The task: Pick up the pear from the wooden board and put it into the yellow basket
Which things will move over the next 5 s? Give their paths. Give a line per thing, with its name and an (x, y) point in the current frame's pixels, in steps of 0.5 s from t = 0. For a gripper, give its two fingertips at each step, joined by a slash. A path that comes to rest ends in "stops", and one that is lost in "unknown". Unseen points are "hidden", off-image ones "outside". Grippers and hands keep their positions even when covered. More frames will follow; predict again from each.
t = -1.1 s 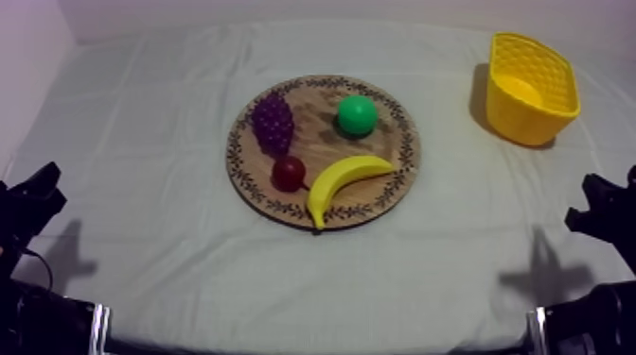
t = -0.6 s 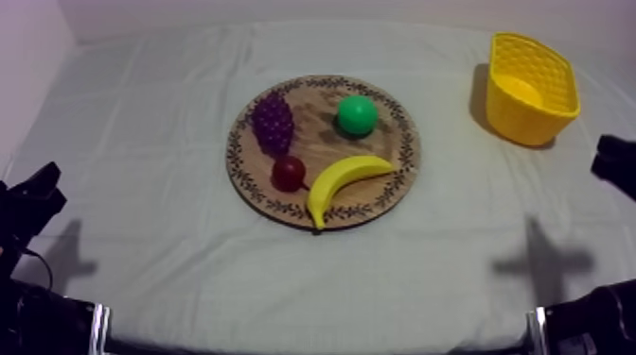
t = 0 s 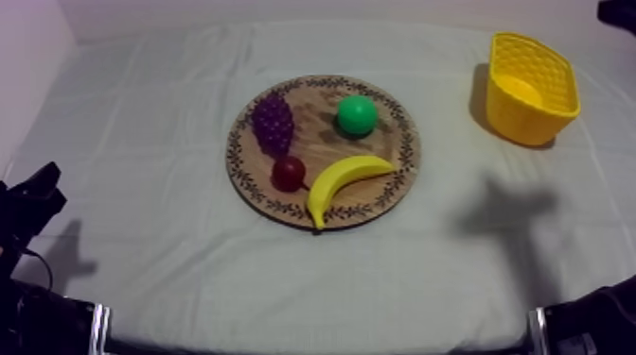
green toy pear: (357, 115) (357, 115) (357, 115) (357, 115) (357, 115) (357, 115) (357, 115) (362, 103) (392, 95) (459, 97) (525, 99)
right gripper: (598, 14)/(602, 5) outside outside (386, 40)/(431, 52) (359, 48)/(419, 61) (342, 78)/(401, 88) (331, 111)/(386, 119) (337, 111)/(383, 113) (372, 99)/(412, 101) (443, 82)/(484, 94) (515, 66)/(557, 87)

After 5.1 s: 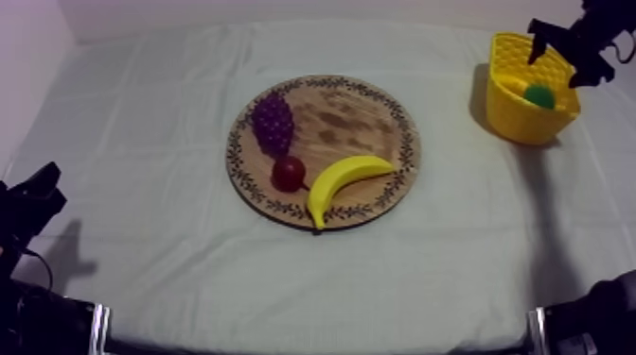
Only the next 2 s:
right gripper: (530, 62)/(571, 85) (555, 53)/(596, 74) (581, 100)/(598, 101) (587, 152)/(592, 142) (585, 181)/(590, 174)

